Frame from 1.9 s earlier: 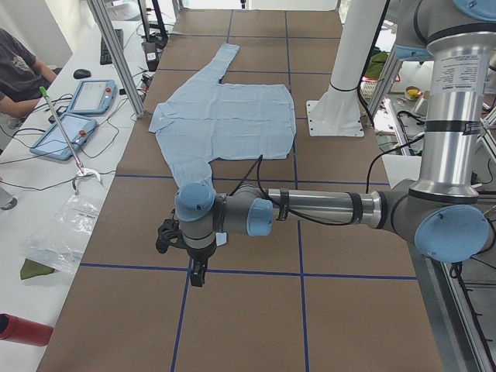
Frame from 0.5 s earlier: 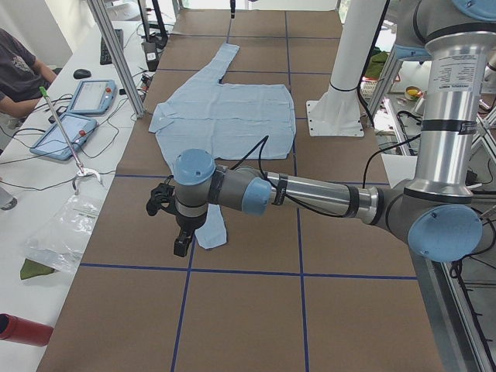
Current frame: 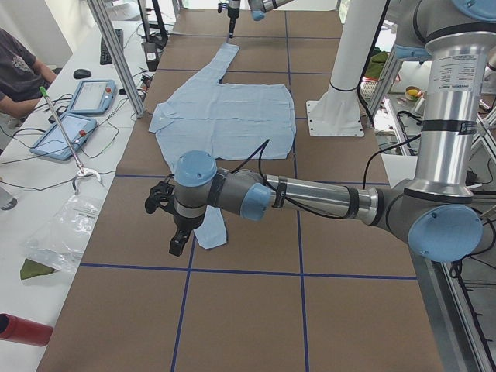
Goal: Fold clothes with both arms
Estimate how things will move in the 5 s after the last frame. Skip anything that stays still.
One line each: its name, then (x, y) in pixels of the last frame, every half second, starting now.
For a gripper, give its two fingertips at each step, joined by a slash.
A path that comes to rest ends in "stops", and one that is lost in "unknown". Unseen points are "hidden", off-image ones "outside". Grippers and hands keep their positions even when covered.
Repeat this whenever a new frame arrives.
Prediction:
robot's left gripper: (179, 252)/(192, 227) (177, 252)/(191, 227) (177, 251)/(191, 227) (177, 252)/(191, 227) (177, 251)/(191, 227) (176, 251)/(191, 226) (176, 251)/(190, 226) (176, 252)/(191, 227) (178, 254)/(192, 229) (178, 261)/(192, 235) (178, 270)/(191, 243)
robot's right gripper: (231, 39)/(232, 33) (234, 46)/(234, 40) (235, 49)/(235, 43) (235, 49)/(235, 46) (236, 50)/(236, 46) (235, 50)/(235, 47) (235, 48)/(235, 48) (230, 43)/(230, 43) (216, 38)/(216, 38) (198, 46)/(198, 46) (192, 72)/(192, 72)

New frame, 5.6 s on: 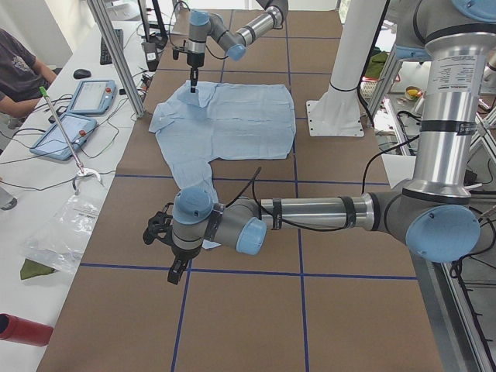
robot's left gripper: (177, 277)/(190, 251) (175, 277)/(189, 251) (173, 276)/(185, 249) (185, 266)/(190, 240) (210, 253)/(208, 228) (220, 243)/(214, 223) (224, 244)/(219, 228) (227, 246)/(223, 231) (226, 248)/(222, 235) stops
robot's right gripper: (193, 93)/(193, 93) (198, 107)/(198, 104) (201, 112)/(199, 103) (203, 100)/(202, 91) (210, 75)/(209, 65) (219, 55)/(216, 45) (222, 50)/(220, 41) stops

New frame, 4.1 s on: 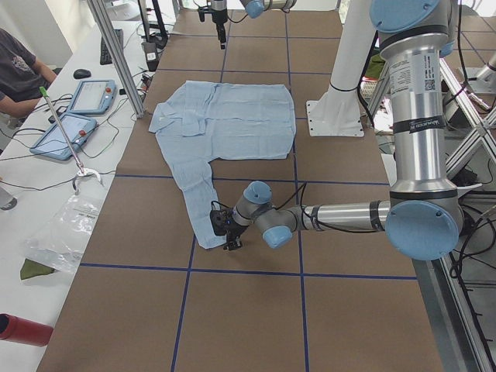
light blue long-sleeved shirt: (217, 133) (217, 133) (217, 133) (217, 133) (217, 133) (217, 133) (217, 132) (218, 130) (219, 127) (221, 125) (222, 124)
robot's left gripper: (226, 248)/(222, 236) (225, 247)/(221, 236) (224, 246)/(222, 237) (224, 245)/(222, 237) (224, 245)/(222, 237) (223, 240)/(223, 239) (221, 230)/(221, 229) (206, 192)/(206, 192) (188, 134)/(188, 133) (190, 89)/(190, 89) (197, 84)/(197, 84)
robot's right gripper: (223, 50)/(221, 41) (224, 50)/(221, 41) (224, 50)/(222, 41) (225, 50)/(222, 41) (225, 50)/(222, 41) (225, 49)/(222, 41) (225, 48)/(223, 39) (228, 42)/(225, 34) (229, 33)/(226, 25) (232, 25)/(229, 17) (233, 25)/(231, 17)

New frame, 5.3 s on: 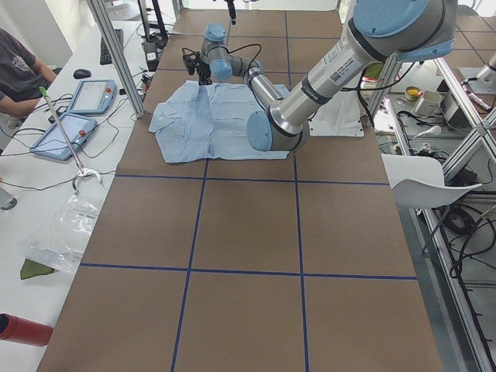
robot's left gripper: (201, 85)/(201, 85) (212, 85)/(212, 85) (218, 96)/(215, 84) (222, 106)/(220, 90) (236, 118)/(235, 102) (246, 124)/(245, 108) stops
robot's right gripper: (234, 25)/(232, 18) (234, 26)/(232, 18) (233, 26)/(231, 19) (232, 32)/(232, 26) (241, 46)/(241, 39) (262, 65)/(262, 56) (278, 81)/(277, 72) (283, 88)/(282, 79) (284, 90)/(284, 82) (280, 89)/(280, 83) (280, 91)/(280, 85)

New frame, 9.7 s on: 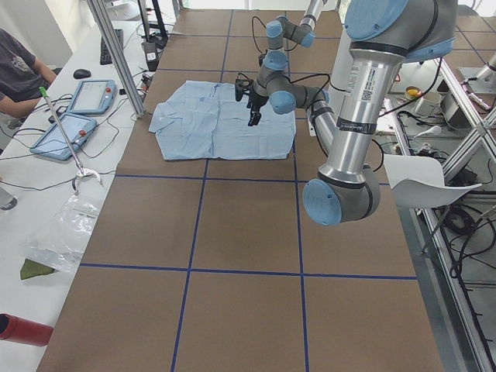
robot's left gripper: (249, 125)/(248, 109) (251, 127)/(250, 110) (274, 136)/(269, 120) (285, 153)/(281, 138) (286, 159)/(282, 147) (286, 161)/(282, 150) (284, 161)/(282, 151) stops

